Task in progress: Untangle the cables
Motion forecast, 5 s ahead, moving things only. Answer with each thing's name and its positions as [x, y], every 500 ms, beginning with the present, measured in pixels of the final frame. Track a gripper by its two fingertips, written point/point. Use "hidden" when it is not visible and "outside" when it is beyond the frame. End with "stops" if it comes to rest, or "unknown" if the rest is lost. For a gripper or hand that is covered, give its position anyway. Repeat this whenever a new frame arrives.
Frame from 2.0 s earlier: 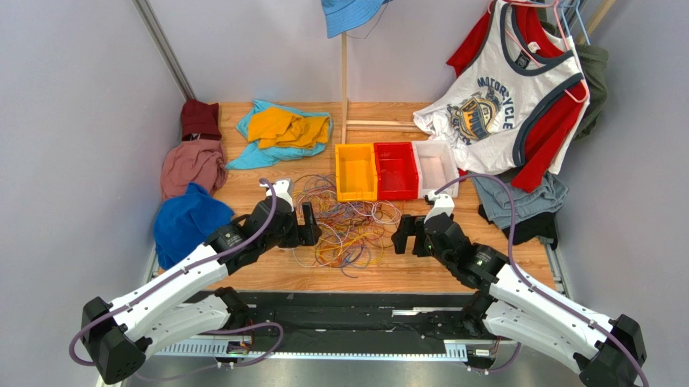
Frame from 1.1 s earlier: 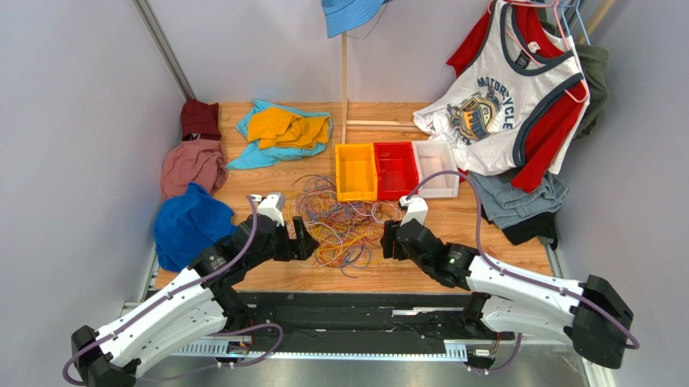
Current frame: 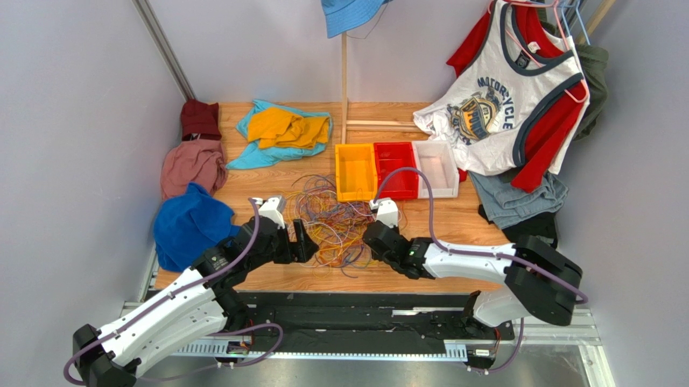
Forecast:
yellow cable: [347, 239] [347, 239] [347, 239] [347, 239] [346, 238] [353, 227] [378, 201] [397, 189] [396, 195] [399, 197] [405, 197]
robot's left gripper: [294, 247]/[317, 246] [291, 247]/[314, 247] [291, 249]/[314, 248] [291, 249]/[314, 249] [291, 250]/[314, 250] [288, 246]/[312, 246] [288, 217]/[312, 219] [319, 207]/[338, 216] [352, 215]/[369, 235] [359, 214]/[377, 233] [364, 219]/[378, 233]
robot's right gripper: [373, 242]/[380, 241] [378, 236]/[378, 236] [373, 244]/[386, 241] [376, 246]/[386, 243] [374, 238]/[376, 237] [370, 217]/[370, 217] [441, 146]/[441, 146] [455, 139]/[455, 139] [433, 162]/[433, 162] [435, 165]/[435, 165] [450, 163]/[450, 163]

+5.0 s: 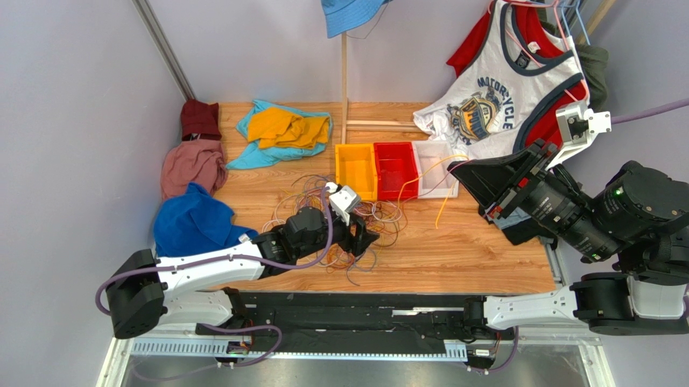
yellow cable: [406, 196] [379, 218] [308, 201] [298, 176] [289, 160] [306, 147] [368, 129] [352, 164] [363, 169] [357, 164] [358, 167]
tangle of multicolored cables: [344, 224] [344, 225] [336, 226] [335, 227] [335, 227] [335, 227] [333, 230] stops
robot's left gripper: [363, 219]/[379, 234] [353, 214]/[353, 214] [302, 157]/[302, 157] [314, 105]/[314, 105] [312, 92]/[312, 92] [295, 103]/[295, 103] [292, 128]/[292, 128] [338, 150]/[338, 150] [359, 144]/[359, 144] [348, 135]/[348, 135] [348, 140]/[348, 140]
robot's right gripper: [450, 163]/[450, 163] [450, 184]/[457, 180] [402, 237]/[421, 227] [353, 231]/[375, 216] [318, 199]/[342, 186] [330, 168]/[330, 168] [453, 93]/[453, 93] [379, 155]/[379, 155] [366, 135]/[366, 135] [349, 129]/[349, 129] [346, 131]/[346, 131]

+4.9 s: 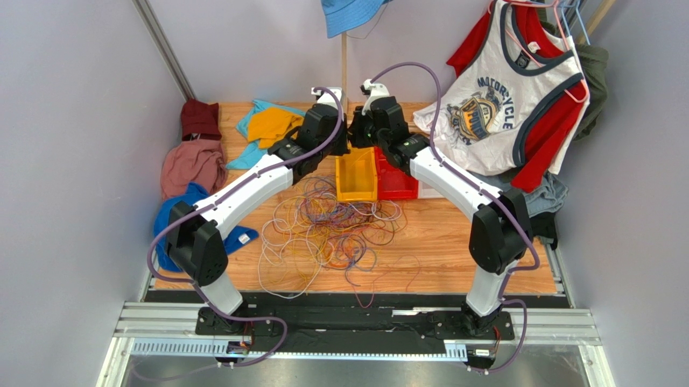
yellow cable: [357, 167] [360, 168] [368, 165] [365, 172] [364, 177] [364, 177] [364, 177] [366, 177] stops
robot's left gripper: [348, 140]/[348, 140] [352, 145]/[352, 145] [352, 146]/[352, 146] [359, 129]/[359, 129] [358, 146]/[358, 146] [346, 155]/[363, 154] [335, 145]/[356, 144] [336, 145]/[355, 145] [335, 146]/[355, 145] [340, 156]/[358, 156] [340, 156]/[358, 156]
robot's right gripper: [347, 132]/[347, 132] [350, 133]/[372, 134] [351, 133]/[374, 134] [363, 144]/[387, 147] [370, 169]/[392, 173] [367, 175]/[389, 179] [375, 174]/[396, 179] [379, 176]/[384, 178] [382, 171]/[387, 173] [381, 178]/[387, 179] [381, 181]/[390, 183]

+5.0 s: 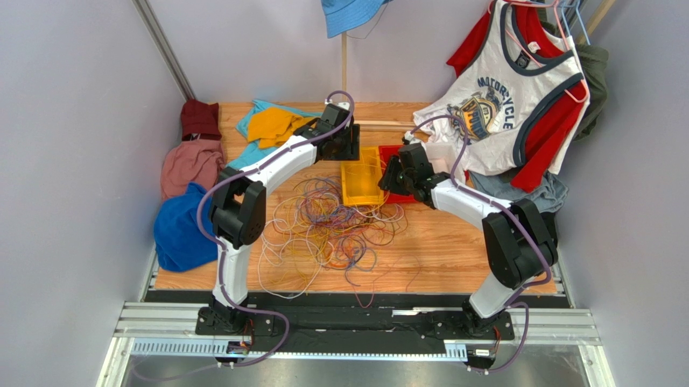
yellow cable: [370, 180] [371, 180] [371, 180] [370, 174] [362, 172] [361, 171] [362, 167] [363, 165] [364, 170] [361, 174] [358, 176]
robot's left gripper: [340, 156]/[358, 156] [340, 156]/[357, 156] [338, 156]/[357, 155] [328, 151]/[350, 149] [308, 166]/[331, 163] [302, 181]/[323, 176] [295, 204]/[315, 195] [288, 217]/[306, 207] [287, 221]/[305, 211] stops
robot's right gripper: [381, 182]/[390, 184] [385, 188]/[393, 190] [389, 190]/[389, 190] [385, 165]/[385, 165] [366, 153]/[366, 153] [375, 148]/[375, 148] [387, 133]/[387, 133] [397, 148]/[397, 148] [412, 146]/[412, 146] [394, 145]/[394, 145] [373, 155]/[373, 155]

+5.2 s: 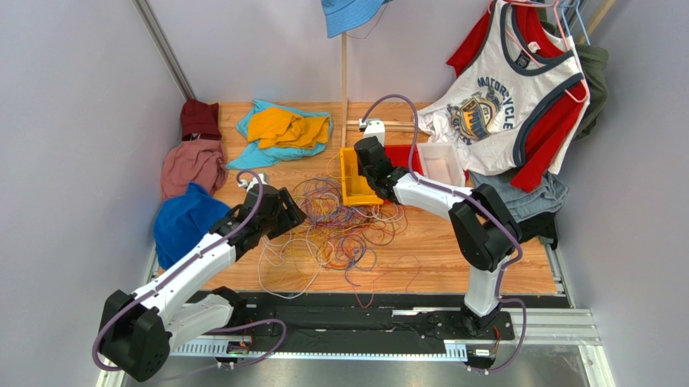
yellow cable: [357, 176] [357, 176] [357, 176] [357, 176] [357, 176] [357, 176] [357, 176] [357, 176] [358, 175] [361, 161] [373, 162]
robot's left gripper: [287, 225]/[304, 215] [287, 225]/[305, 215] [287, 225]/[304, 215] [291, 223]/[308, 214] [327, 170]/[340, 160] [330, 173]/[341, 162] [320, 179]/[331, 167] [325, 185]/[334, 172] [334, 176]/[338, 169] [333, 137]/[333, 137] [356, 122]/[356, 122]
robot's right gripper: [367, 157]/[367, 157] [356, 155]/[370, 153] [358, 154]/[372, 153] [348, 176]/[362, 173] [388, 179]/[404, 178] [394, 201]/[408, 200] [397, 203]/[411, 202] [397, 211]/[412, 209] [397, 211]/[412, 210] [400, 212]/[414, 211] [408, 215]/[422, 214]

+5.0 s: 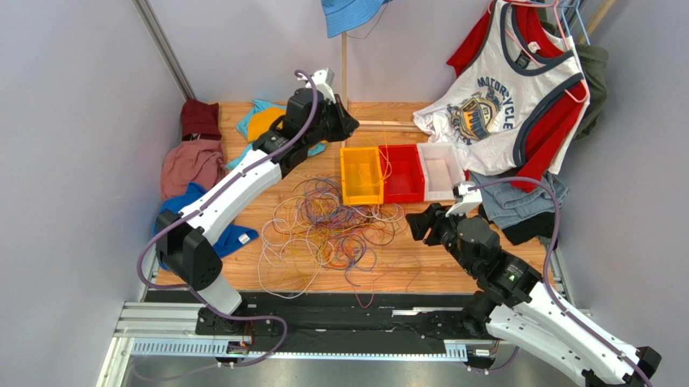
yellow cable: [374, 161] [368, 172] [363, 170] [362, 170] [364, 173] stops
robot's left gripper: [356, 122]/[356, 122] [338, 126]/[338, 126] [328, 108]/[328, 108] [333, 109]/[333, 109] [337, 126]/[337, 126] [358, 143]/[358, 143] [358, 167]/[358, 167] [354, 175]/[354, 175] [351, 163]/[364, 164] [330, 151]/[350, 151] [314, 178]/[329, 176]

